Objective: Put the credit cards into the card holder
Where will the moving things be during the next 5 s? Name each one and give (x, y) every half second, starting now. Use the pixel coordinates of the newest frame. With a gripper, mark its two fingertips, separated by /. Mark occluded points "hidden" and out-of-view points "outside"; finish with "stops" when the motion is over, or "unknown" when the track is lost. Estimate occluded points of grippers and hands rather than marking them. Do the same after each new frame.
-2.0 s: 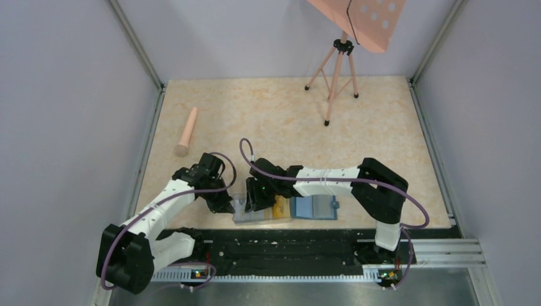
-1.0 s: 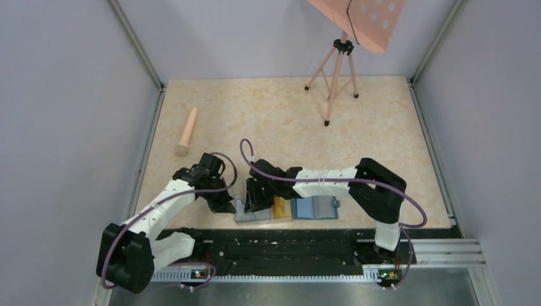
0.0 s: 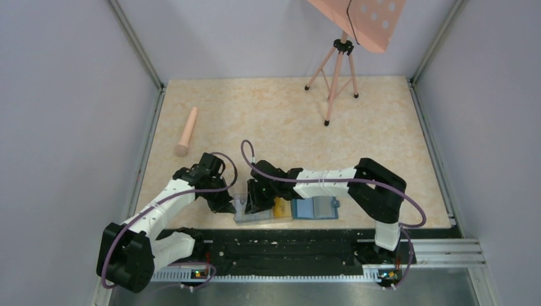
robot's left gripper: (235, 212)/(235, 212) (235, 212)/(235, 212) (231, 202)/(238, 199) (254, 203)/(257, 202) (252, 209)/(256, 208) (255, 210)/(255, 210) (254, 210)/(254, 210) (255, 207)/(255, 207) (255, 208)/(258, 207) (253, 209)/(257, 209) (250, 207)/(256, 207)
robot's right gripper: (245, 213)/(250, 212) (240, 213)/(245, 213) (252, 208)/(258, 207) (262, 207)/(271, 207) (262, 209)/(270, 209) (262, 210)/(270, 209) (263, 209)/(269, 209) stops

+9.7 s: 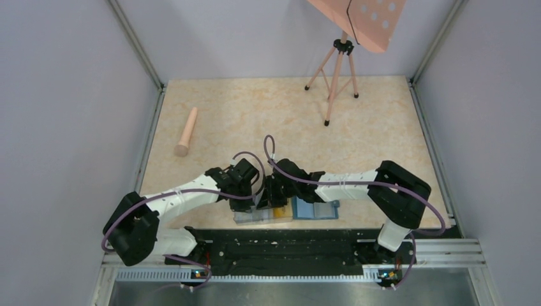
silver credit card: (260, 204) (259, 200) (278, 193) (282, 193) (283, 190) (284, 189) (286, 186) (298, 194) (309, 199) (314, 199) (314, 199)
robot's left gripper: (250, 211)/(250, 211) (246, 198)/(251, 197) (259, 190)/(268, 187) (277, 188)/(281, 187) (278, 190)/(282, 188) (281, 189)/(281, 189) (280, 185)/(280, 185) (299, 193)/(299, 193) (308, 197)/(308, 197) stops
robot's right gripper: (257, 208)/(258, 208) (260, 200)/(260, 200) (280, 193)/(280, 193) (285, 194)/(286, 194) (285, 190)/(286, 190) (287, 190)/(287, 190) (297, 192)/(308, 197) (320, 203)/(334, 209) (330, 210)/(340, 215) (327, 211)/(332, 214) (324, 210)/(332, 214)

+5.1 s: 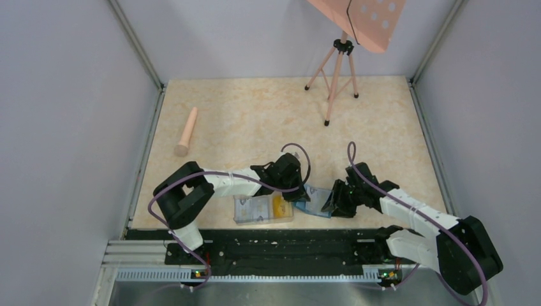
robot's right gripper: (323, 209)/(332, 214) (326, 206)/(335, 210) (331, 205)/(336, 207) stops

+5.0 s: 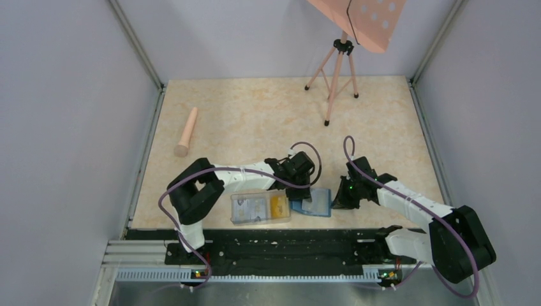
silver credit card: (314, 201) (313, 201) (316, 202) (317, 202) (317, 203) (318, 203) (318, 204) (318, 204) (323, 205) stops
clear plastic card tray: (260, 208) (258, 207) (258, 207) (258, 207) (258, 207) (258, 207) (256, 208) (249, 210) (242, 212) stops
robot's left gripper: (303, 200)/(310, 200) (302, 201)/(313, 201) (308, 205)/(318, 204) (310, 205)/(322, 204) (301, 203)/(315, 203) (314, 207)/(323, 207) (299, 198)/(313, 200) (282, 193)/(296, 193) (289, 199)/(301, 198) (301, 199)/(301, 199) (295, 197)/(295, 197)

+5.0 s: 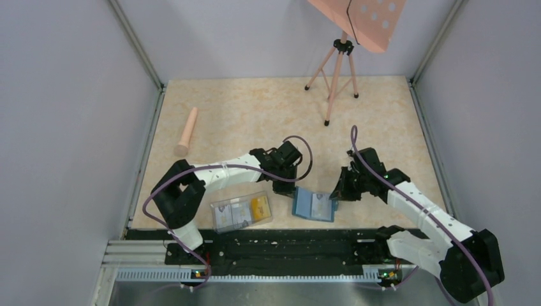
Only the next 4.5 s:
silver credit card: (321, 206) (299, 202) (316, 222) (298, 211) (303, 210) hidden hidden hidden hidden hidden
blue card holder: (314, 205) (296, 202) (309, 221) (295, 211) (298, 209) (299, 205) (289, 196) stops
robot's left gripper: (294, 196)/(294, 196) (279, 190)/(279, 190) (288, 209)/(288, 209) (271, 200)/(271, 200) (283, 202)/(283, 202) (280, 193)/(280, 193) (277, 186)/(277, 186) (286, 192)/(291, 193) (292, 200)/(301, 201) (291, 191)/(297, 189)
robot's right gripper: (331, 197)/(331, 197) (331, 194)/(331, 194) (326, 197)/(326, 197) (326, 206)/(326, 206) (325, 204)/(325, 204) (323, 204)/(323, 204) (306, 205)/(307, 205) (306, 204)/(306, 204) (308, 202)/(308, 202) (307, 194)/(307, 194)

